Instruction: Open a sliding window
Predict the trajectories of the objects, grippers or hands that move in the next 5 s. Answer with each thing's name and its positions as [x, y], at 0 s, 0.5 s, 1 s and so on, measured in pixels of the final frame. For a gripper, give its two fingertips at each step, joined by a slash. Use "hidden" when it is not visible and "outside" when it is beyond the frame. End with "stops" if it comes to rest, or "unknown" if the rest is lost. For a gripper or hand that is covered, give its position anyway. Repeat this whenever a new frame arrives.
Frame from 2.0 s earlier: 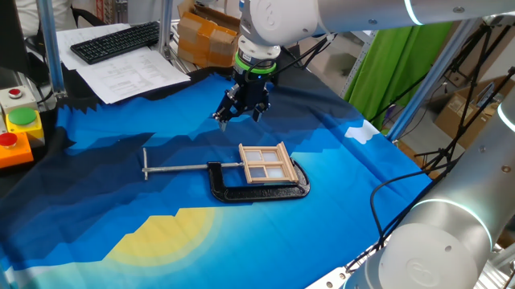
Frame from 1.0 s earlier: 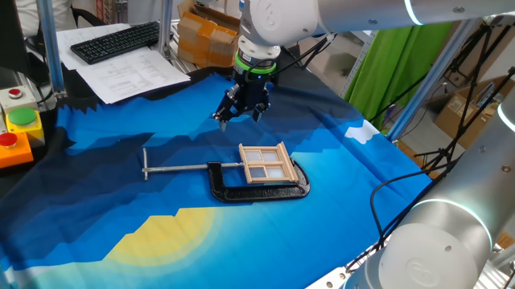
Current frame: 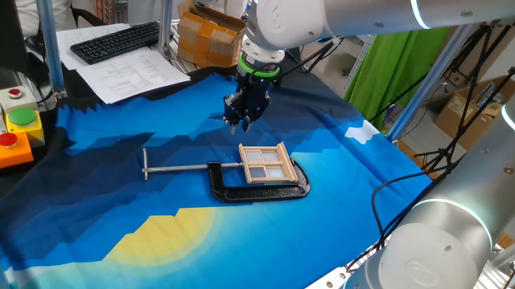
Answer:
gripper: [230, 132]/[245, 129] [242, 132]/[244, 131] [244, 133]/[247, 132] [238, 137]/[250, 132] [239, 137]/[248, 133] [240, 136]/[246, 135] [239, 136]/[246, 135] [239, 136]/[249, 133] [245, 134]/[263, 129] [257, 135]/[274, 129] [269, 138]/[285, 132]

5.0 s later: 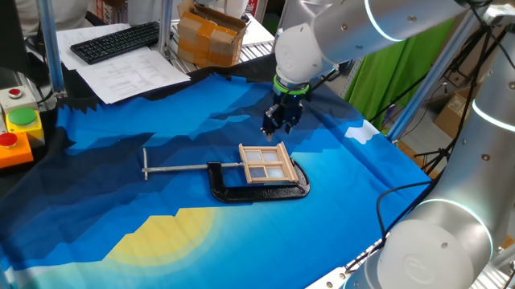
gripper: [269, 138]/[285, 132] [270, 141]/[286, 136] [268, 146]/[287, 140] [266, 149]/[288, 143] [267, 150]/[288, 144] [262, 151]/[284, 145] stops

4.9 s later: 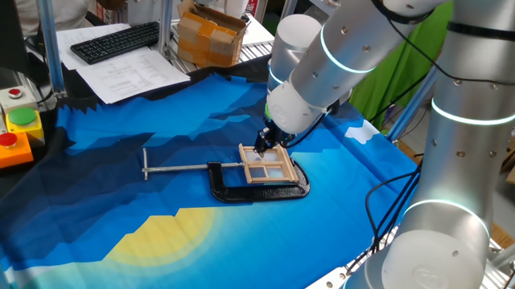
gripper: [262, 154]/[283, 146] [262, 155]/[284, 146] [262, 155]/[284, 147] [263, 156]/[284, 146] [264, 155]/[285, 146] [265, 155]/[286, 146] [266, 155]/[287, 146] [268, 155]/[288, 146] [270, 155]/[290, 146] stops

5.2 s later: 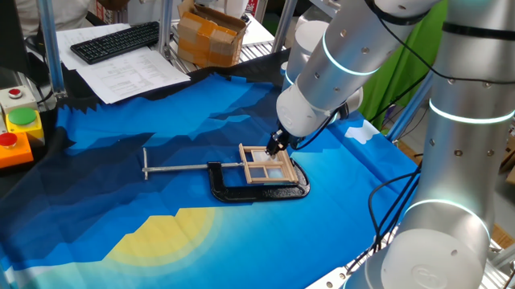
gripper: [274, 155]/[294, 146] [271, 155]/[291, 146] [270, 156]/[290, 147] [270, 156]/[290, 147] [272, 155]/[292, 146] [274, 153]/[294, 144] [274, 153]/[294, 145] [274, 152]/[294, 144] [274, 144]/[294, 137] [274, 145]/[294, 139] [274, 149]/[294, 143]

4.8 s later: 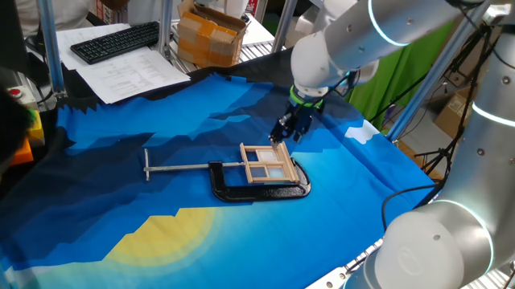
gripper: [275, 146]/[294, 140] [274, 148]/[294, 142] [274, 151]/[294, 144] [275, 154]/[294, 147] stops

